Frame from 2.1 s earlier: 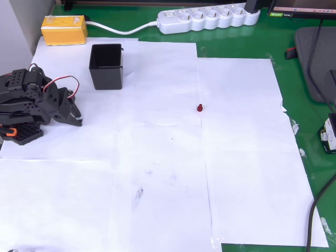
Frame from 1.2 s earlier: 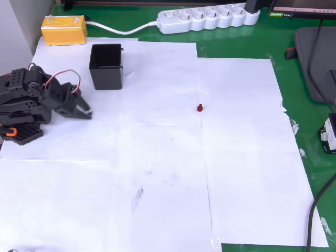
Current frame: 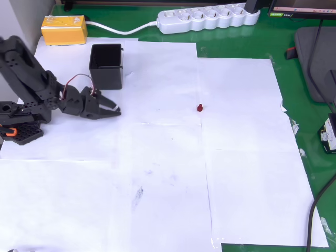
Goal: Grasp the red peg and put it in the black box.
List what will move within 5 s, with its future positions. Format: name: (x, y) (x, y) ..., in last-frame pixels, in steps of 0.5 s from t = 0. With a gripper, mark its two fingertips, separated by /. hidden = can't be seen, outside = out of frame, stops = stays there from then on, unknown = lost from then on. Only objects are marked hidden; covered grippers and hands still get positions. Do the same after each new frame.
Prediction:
black robot gripper: (121, 113)/(120, 110) (130, 115)/(129, 112) (151, 113)/(149, 107) (159, 112)/(155, 95) (164, 112)/(154, 87) (177, 113)/(166, 87) (189, 114)/(178, 89) (199, 115)/(188, 90) (201, 115)/(190, 90) (202, 115)/(191, 89) (203, 115)/(193, 89)

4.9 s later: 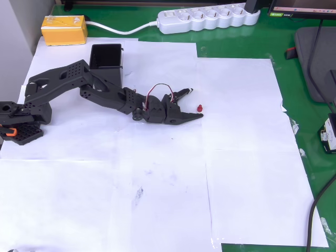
red peg: (200, 108) (200, 108) (200, 108) (200, 108) (200, 108) (200, 108) (200, 109) (197, 102) (193, 68) (154, 55) (126, 47)
black robot gripper: (203, 115)/(193, 89) (203, 115)/(193, 89) (203, 115)/(193, 89) (203, 114)/(193, 89) (203, 114)/(193, 89) (204, 114)/(201, 103) (204, 114)/(202, 108) (201, 107)/(199, 101) (195, 73)/(194, 66) (155, 61)/(155, 54) (125, 55)/(125, 46)

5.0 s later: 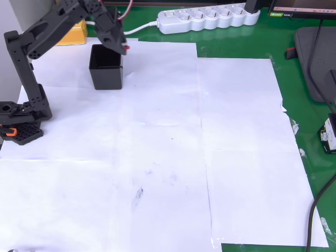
red peg: (126, 47) (110, 46) (107, 49) (108, 49) hidden hidden hidden hidden hidden hidden hidden
black robot gripper: (125, 55)/(125, 46) (108, 52)/(109, 44) (104, 56)/(106, 47) (105, 56)/(107, 47) (105, 57)/(107, 40) (109, 61)/(111, 41) (115, 66)/(118, 47) (112, 84)/(116, 69) (88, 117)/(90, 112) (73, 121)/(75, 116) (82, 121)/(83, 117)

